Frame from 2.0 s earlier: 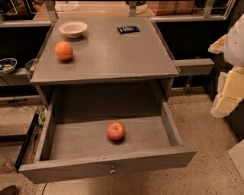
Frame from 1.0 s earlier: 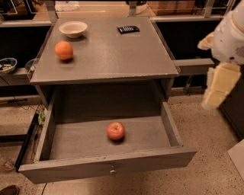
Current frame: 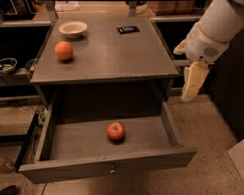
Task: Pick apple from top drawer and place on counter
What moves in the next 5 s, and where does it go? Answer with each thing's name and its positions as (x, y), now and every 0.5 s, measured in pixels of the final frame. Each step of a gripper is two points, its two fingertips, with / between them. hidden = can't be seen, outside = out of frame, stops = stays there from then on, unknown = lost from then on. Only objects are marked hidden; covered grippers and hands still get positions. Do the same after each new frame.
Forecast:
robot gripper: (175, 52)/(186, 100) (172, 54)/(183, 100) (166, 58)/(179, 105) (159, 64)/(174, 111) (157, 67)/(172, 114) (155, 69)/(168, 114) (154, 70)/(165, 112) (153, 72)/(164, 114) (151, 75)/(160, 117) (149, 78)/(158, 120) (148, 81)/(156, 122)

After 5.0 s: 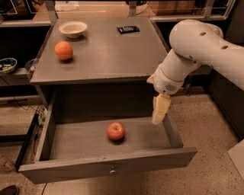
robot gripper: (148, 81)/(156, 122) (138, 87)/(146, 131) (134, 90)/(140, 133) (133, 90)/(138, 134) (133, 91)/(135, 134) (127, 93)/(130, 136) (121, 95)/(125, 137) (118, 98)/(122, 140) (116, 103)/(120, 144) (114, 107)/(118, 146) (112, 111)/(116, 149)

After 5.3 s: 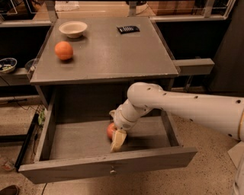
red apple: (116, 131) (116, 132) (116, 133) (116, 132) (116, 129) (118, 122) (124, 111) (131, 97) (136, 83) (139, 73) (140, 71)
robot gripper: (110, 113)/(114, 151) (110, 119)/(113, 149) (109, 124)/(112, 146) (108, 126)/(111, 143) (108, 122)/(111, 140) (110, 114)/(113, 133) (115, 103)/(118, 122) (122, 89)/(125, 108) (127, 75)/(129, 94) (130, 65)/(132, 84) (132, 63)/(133, 81)

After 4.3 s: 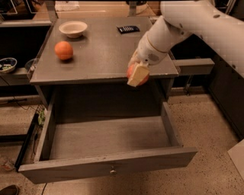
red apple: (138, 74) (140, 72) (141, 69) (140, 64) (138, 56) (135, 54) (132, 57) (130, 60) (129, 61) stops
robot gripper: (129, 66)/(131, 85) (131, 63)/(132, 82) (133, 61)/(134, 79) (131, 56)/(132, 73) (130, 48)/(132, 65) (127, 47)/(129, 63) (124, 50)/(126, 65) (123, 52)/(125, 67) (122, 54)/(124, 69) stops

